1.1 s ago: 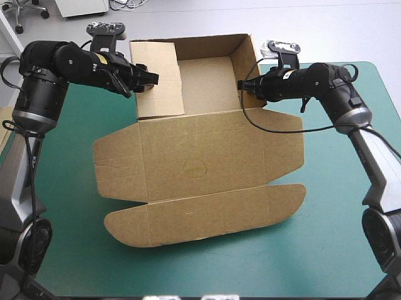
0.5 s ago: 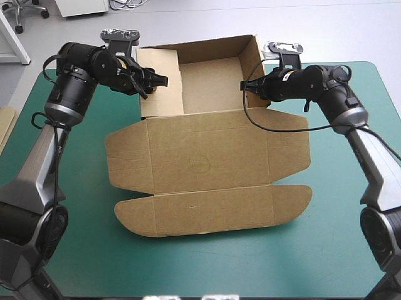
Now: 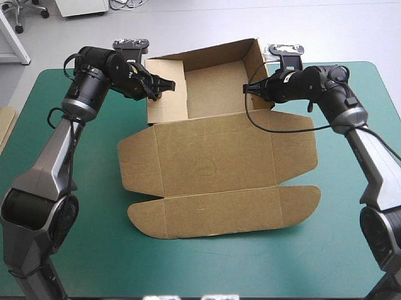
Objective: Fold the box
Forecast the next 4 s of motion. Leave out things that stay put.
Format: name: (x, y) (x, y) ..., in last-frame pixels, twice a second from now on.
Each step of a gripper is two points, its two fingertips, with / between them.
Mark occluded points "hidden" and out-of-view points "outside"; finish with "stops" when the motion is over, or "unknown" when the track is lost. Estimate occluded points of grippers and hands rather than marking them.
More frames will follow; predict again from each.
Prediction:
brown cardboard box: (214, 147) (211, 144) (207, 140) (207, 142) (211, 152) (215, 163) (216, 171) stops
left gripper: (159, 96)/(152, 98) (159, 96)/(152, 98) (160, 97)/(153, 98) (160, 99)/(154, 101) (162, 107)/(157, 108) (167, 118)/(163, 118) (172, 127)/(167, 127) (172, 127)/(167, 127) (177, 123)/(169, 124)
right gripper: (256, 96)/(261, 96) (255, 94)/(260, 95) (254, 92)/(259, 93) (255, 95)/(260, 95) (256, 104)/(261, 105) (257, 115)/(261, 116) (257, 124)/(262, 125) (256, 123)/(261, 124) (258, 121)/(265, 121)

